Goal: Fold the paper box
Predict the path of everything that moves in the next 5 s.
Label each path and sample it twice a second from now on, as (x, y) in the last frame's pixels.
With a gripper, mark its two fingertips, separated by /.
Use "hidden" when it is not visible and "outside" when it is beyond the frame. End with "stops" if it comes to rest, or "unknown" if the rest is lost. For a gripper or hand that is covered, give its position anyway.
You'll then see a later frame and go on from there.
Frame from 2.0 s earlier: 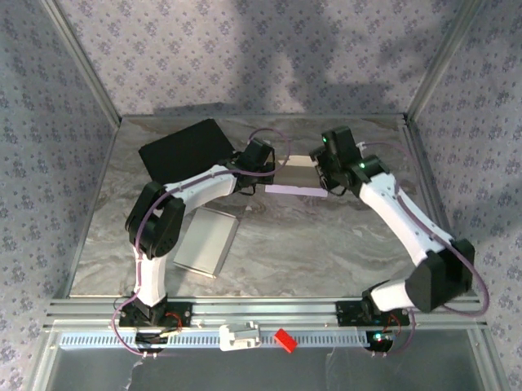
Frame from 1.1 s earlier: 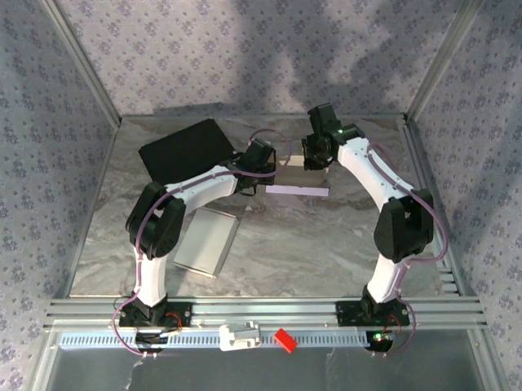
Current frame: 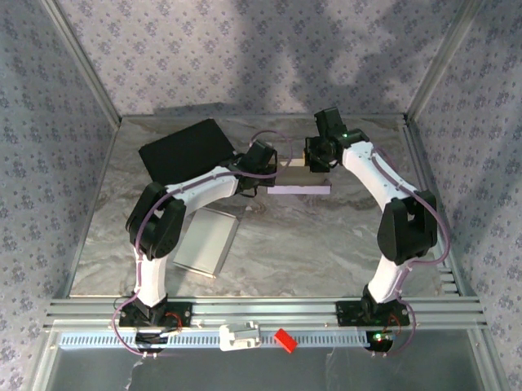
lilac paper box: (299, 177) (300, 182) (300, 188) (301, 191) stops
robot's left gripper: (267, 175)/(267, 175) (258, 185)/(267, 186) (250, 191)/(260, 192) (256, 191)/(268, 189) (267, 198)/(278, 194) (271, 198)/(280, 194) (273, 197)/(279, 194) (272, 200)/(277, 199) (268, 198)/(277, 195) (260, 193)/(272, 190) (261, 198)/(272, 195)
robot's right gripper: (306, 160)/(306, 160) (308, 163)/(308, 163) (311, 186)/(311, 186) (312, 196)/(313, 197) (312, 196)/(313, 196) (312, 196)/(312, 197) (312, 196)/(312, 196) (313, 202)/(315, 208) (339, 172)/(351, 184) (324, 186)/(337, 192) (324, 191)/(332, 194)

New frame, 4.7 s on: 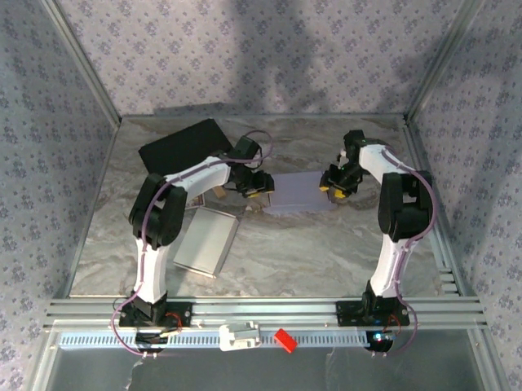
lilac paper box: (300, 193) (300, 194) (299, 195) (297, 192) (294, 191) (297, 188) (299, 189) (299, 191) (299, 195) (297, 200) (296, 204)
robot's left gripper: (259, 194)/(271, 191) (264, 197)/(272, 195) (269, 195)/(269, 195) (265, 195)/(266, 195) (264, 195)/(265, 195) (254, 183)/(264, 185) (268, 197)/(276, 214) (268, 187)/(276, 205) (264, 189)/(272, 208) (267, 194)/(272, 209) (268, 204)/(271, 215)
robot's right gripper: (323, 189)/(334, 194) (323, 191)/(330, 194) (324, 186)/(337, 195) (311, 178)/(319, 189) (301, 181)/(305, 188) (307, 178)/(309, 186) (309, 182)/(312, 191) (310, 185)/(312, 194) (310, 187)/(312, 196) (306, 192)/(308, 202) (307, 197)/(312, 215)

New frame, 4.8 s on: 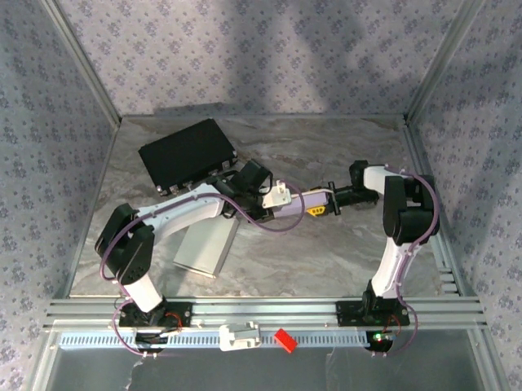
lilac paper box: (297, 204) (295, 203) (292, 198) (291, 198) (289, 197) (287, 197) (287, 198) (286, 200) (279, 204) stops
robot's left gripper: (268, 202)/(271, 214) (267, 206)/(270, 217) (266, 201)/(271, 210) (267, 201)/(271, 210) (267, 202)/(271, 211) (272, 194)/(277, 204) (276, 197)/(281, 207) (275, 198)/(278, 205) (266, 202)/(267, 210) stops
robot's right gripper: (305, 200)/(307, 211) (322, 180)/(326, 201) (325, 178)/(330, 198) (323, 174)/(330, 185) (319, 183)/(325, 193) (316, 182)/(321, 188) (316, 184)/(320, 190) (324, 173)/(332, 180) (321, 179)/(333, 178) (310, 190)/(321, 183) (310, 188)/(316, 184)

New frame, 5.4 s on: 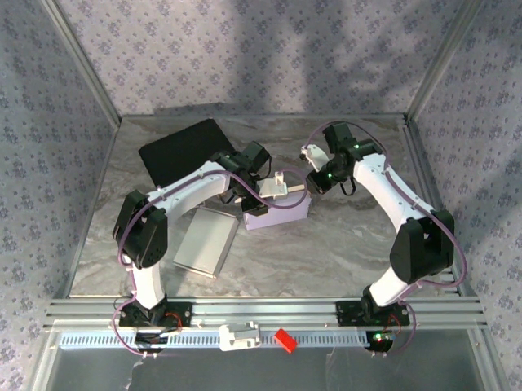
robot's left gripper: (263, 204)/(264, 211) (263, 204)/(264, 211) (263, 204)/(264, 211) (262, 203)/(264, 210) (262, 203)/(264, 210) (260, 194)/(265, 206) (257, 188)/(265, 201) (239, 189)/(248, 199) (231, 201)/(240, 209) (236, 200)/(242, 206) (237, 204)/(240, 207)

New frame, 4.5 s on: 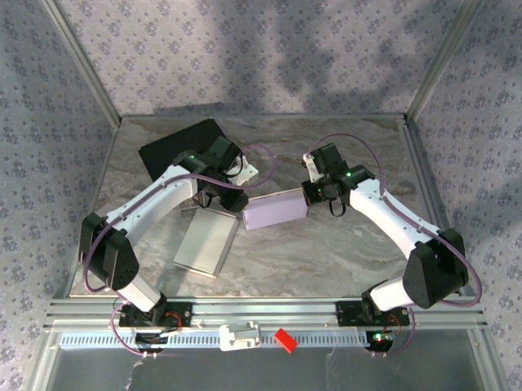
robot's left gripper: (236, 200)/(242, 206) (237, 204)/(240, 207) (239, 203)/(242, 206) (239, 203)/(242, 205) (240, 203)/(241, 203) (241, 202)/(242, 202) (243, 197)/(244, 197) stops

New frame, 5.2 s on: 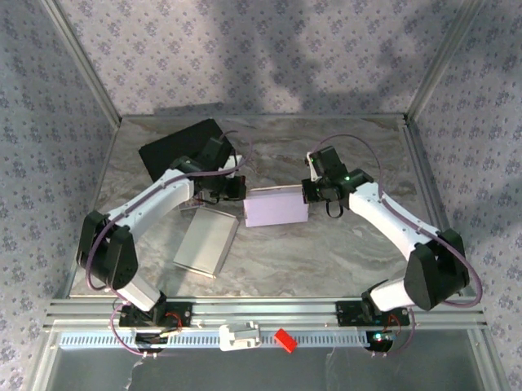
lilac paper box: (276, 206) (279, 209) (283, 214) stops
robot's left gripper: (244, 197)/(244, 197) (246, 205)/(247, 205) (249, 205)/(250, 205) (251, 206)/(252, 206) (251, 206)/(252, 206) (252, 206)/(252, 206) (245, 213)/(254, 212) (244, 208)/(253, 204) (245, 209)/(253, 204) (247, 214)/(255, 209) (250, 213)/(255, 210)
robot's right gripper: (309, 190)/(309, 190) (307, 196)/(314, 195) (304, 204)/(319, 207) (315, 199)/(329, 207) (312, 196)/(317, 216) (316, 201)/(318, 213) (316, 202)/(318, 213) stops

